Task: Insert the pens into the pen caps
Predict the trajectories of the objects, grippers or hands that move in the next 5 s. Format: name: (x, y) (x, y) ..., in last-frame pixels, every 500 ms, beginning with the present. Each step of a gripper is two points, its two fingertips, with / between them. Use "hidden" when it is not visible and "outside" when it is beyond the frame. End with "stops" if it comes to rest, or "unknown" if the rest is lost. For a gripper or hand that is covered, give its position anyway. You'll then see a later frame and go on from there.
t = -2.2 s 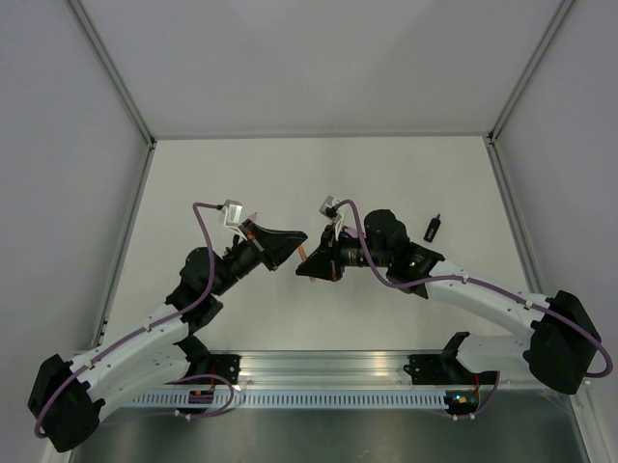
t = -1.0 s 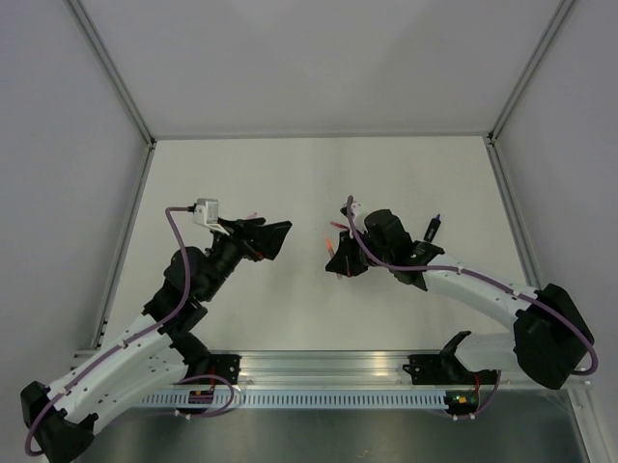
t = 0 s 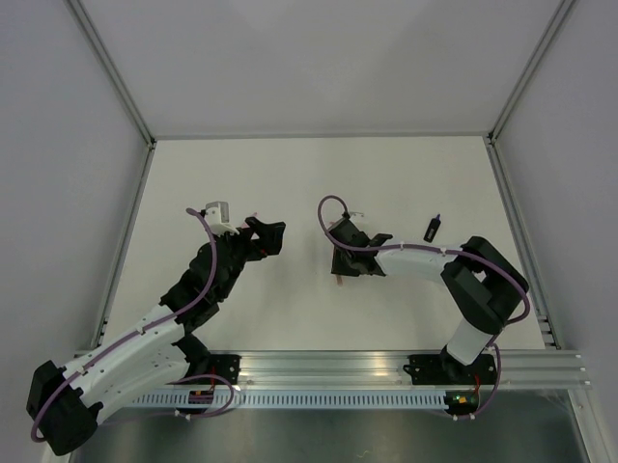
black highlighter with purple tip: (433, 229) (433, 229) (433, 229) (433, 229) (433, 229) (430, 230) (405, 232) (369, 231) (346, 235) (334, 237) (333, 238)
robot's left gripper: (255, 227)/(282, 222) (255, 227)/(282, 222) (269, 230)/(297, 230) (276, 229)/(304, 231) (278, 230)/(305, 232) (281, 231)/(308, 234) (307, 238)/(329, 247) (323, 245)/(340, 256) (330, 248)/(344, 260) (332, 251)/(343, 261) (336, 253)/(336, 253)
robot's right gripper: (335, 269)/(342, 270) (329, 251)/(341, 252) (390, 199)/(404, 205) (426, 214)/(442, 223) (428, 228)/(443, 236) (433, 226)/(437, 228) (406, 234)/(411, 236) (368, 225)/(373, 227) (341, 232)/(346, 233) (330, 230)/(335, 231) (329, 233)/(334, 234)

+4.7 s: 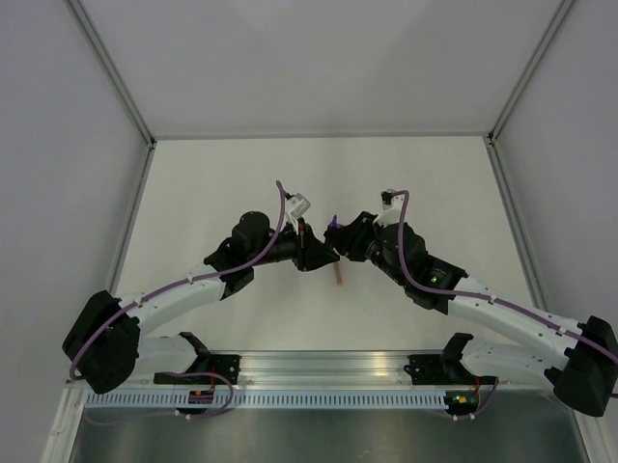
black highlighter with purple tip: (331, 236) (334, 239) (330, 246) (328, 251) (332, 226) (350, 241) (351, 241) (352, 240) (352, 240) (352, 240) (333, 249)
purple cap: hidden hidden hidden hidden hidden hidden (193, 278) (193, 278) (193, 278) (197, 271) (212, 266)
robot's left gripper: (335, 252)/(339, 256) (338, 255)/(339, 255) (337, 263)/(337, 263) (336, 267)/(336, 268) (333, 255)/(335, 274) (259, 225)/(279, 212) (185, 270)/(193, 244) (187, 286)/(196, 265) (189, 285)/(197, 267) (193, 274)/(195, 267) (207, 266)/(208, 263)
robot's right gripper: (328, 233)/(333, 234) (327, 240)/(336, 238) (325, 255)/(329, 246) (316, 251)/(317, 250) (324, 224)/(324, 224) (345, 241)/(346, 241) (345, 241)/(346, 241) (346, 241)/(347, 240) (346, 240)/(347, 240) (346, 240)/(347, 240) (329, 249)/(330, 249)

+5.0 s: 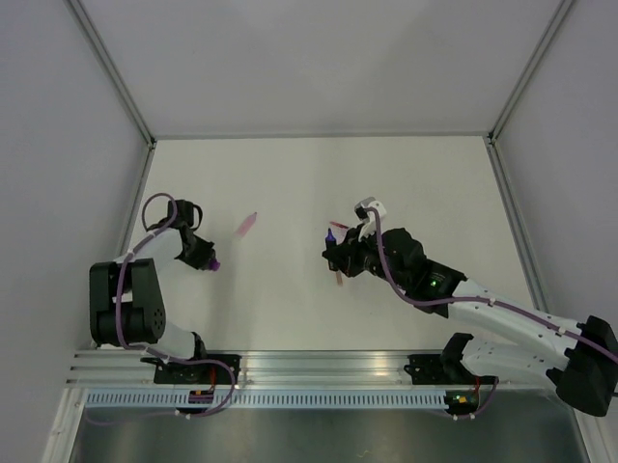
black highlighter with purple tip: (331, 250) (309, 269) (304, 270) (307, 271) (312, 270) (314, 270) (316, 264) (315, 271) (314, 273) (312, 277) (312, 283)
purple cap: (213, 265) (271, 231) (289, 238) (301, 247) (307, 253) (309, 255) (312, 246) (310, 253) (309, 255) (306, 258) (306, 267)
robot's left gripper: (211, 265)/(212, 263) (268, 225)/(270, 224) (289, 231)/(291, 231) (302, 241)/(304, 241) (306, 246)/(309, 246) (306, 255)/(314, 257) (297, 257)/(313, 262) (306, 251)/(314, 259) (311, 260)/(315, 270) (303, 248)/(313, 264) (310, 243)/(317, 255)
robot's right gripper: (326, 251)/(327, 251) (304, 271)/(305, 271) (300, 273)/(300, 273) (302, 272)/(302, 272) (307, 271)/(308, 271) (311, 267)/(311, 267) (310, 267)/(310, 267) (307, 276)/(307, 275) (306, 277)/(306, 277) (305, 282)/(305, 281) (303, 288)/(303, 288)

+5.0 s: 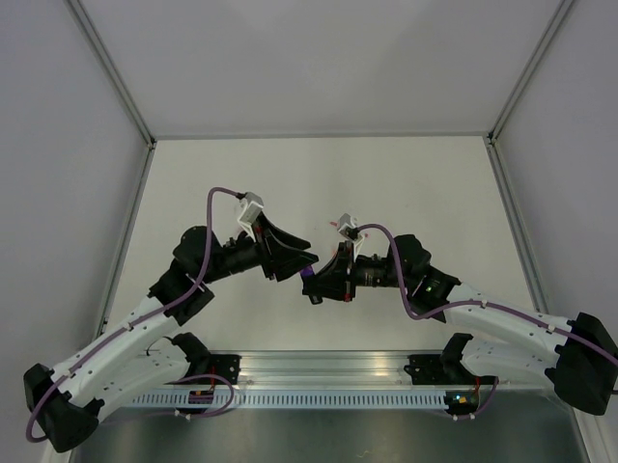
black highlighter with purple tip: (312, 284) (311, 284) (312, 285) (314, 284) (307, 281) (304, 271) (302, 265) (304, 259) (308, 243) (313, 235) (322, 244)
purple cap: (306, 268) (306, 269) (306, 270) (304, 270) (297, 267) (292, 257) (291, 250) (290, 246) (290, 236) (298, 224) (314, 231)
robot's left gripper: (310, 244)/(317, 255) (316, 251)/(318, 258) (321, 255)/(322, 257) (314, 255)/(314, 257) (307, 251)/(306, 253) (300, 240)/(300, 242) (298, 232)/(298, 234) (298, 229)/(298, 230) (300, 221)/(302, 226) (270, 217)/(294, 225) (252, 244)/(283, 244)
robot's right gripper: (303, 288)/(303, 288) (303, 288)/(303, 287) (305, 289)/(305, 288) (306, 284)/(306, 284) (299, 283)/(299, 282) (295, 272)/(295, 271) (293, 265)/(294, 264) (294, 260)/(294, 259) (298, 240)/(298, 239) (305, 231)/(305, 230) (319, 246)/(319, 246)

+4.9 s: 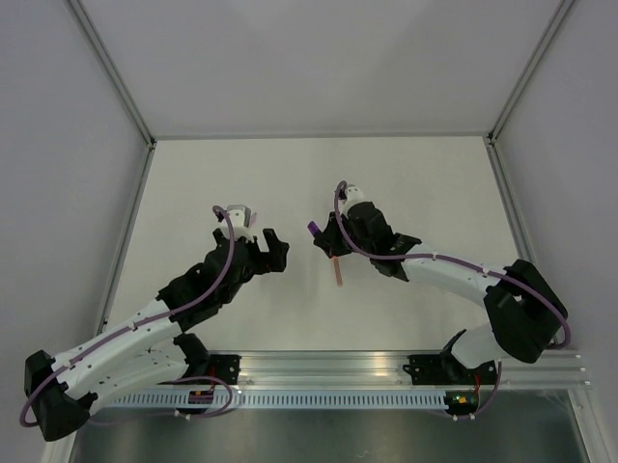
black highlighter with purple tip: (323, 241) (321, 261) (319, 265) stops
purple cap: (314, 229) (315, 247) hidden (318, 254) stops
small clear pen cap: (439, 285) hidden hidden (439, 285) (439, 285) (439, 285) (439, 285) (439, 285) (436, 283) (430, 281) (426, 279)
robot's left gripper: (254, 243)/(286, 244) (243, 241)/(275, 240) (241, 241)/(273, 239) (239, 241)/(271, 238) (242, 242)/(274, 240) stops
robot's right gripper: (318, 240)/(319, 240) (319, 261)/(320, 261) (320, 262)/(325, 262) (318, 253)/(325, 253) (403, 210)/(410, 215) (461, 238)/(471, 247) (429, 257)/(451, 268) (425, 270)/(449, 282) (426, 277)/(450, 290) (422, 279)/(444, 291) (404, 271)/(424, 280)

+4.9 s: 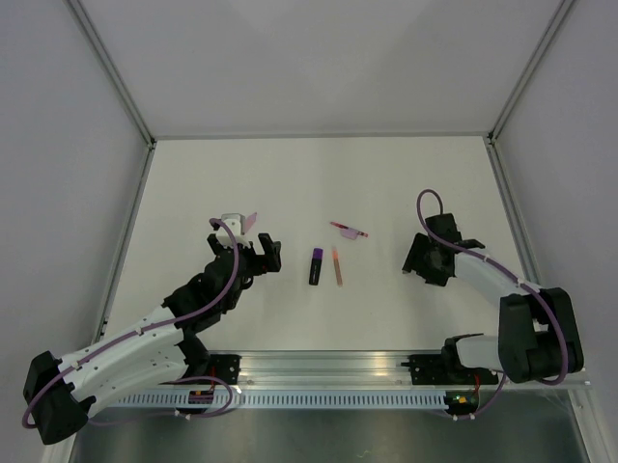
small clear pen cap: (426, 280) (423, 277) (421, 274) (417, 267) (411, 261) (393, 254) stops
robot's left gripper: (246, 242)/(278, 242) (246, 242)/(278, 242) (246, 243)/(278, 242) (246, 243)/(278, 243) (256, 246)/(287, 249) (279, 226)/(311, 230) (325, 212)/(353, 204) (330, 217)/(344, 200) (334, 228)/(344, 214) (334, 234)/(340, 224) (337, 233)/(341, 225)
robot's right gripper: (405, 271)/(426, 280) (412, 274)/(430, 281) (416, 270)/(428, 276) (420, 264)/(421, 264) (414, 259)/(415, 260) (392, 249)/(393, 250) (392, 250)/(393, 251) (392, 246)/(393, 247) stops

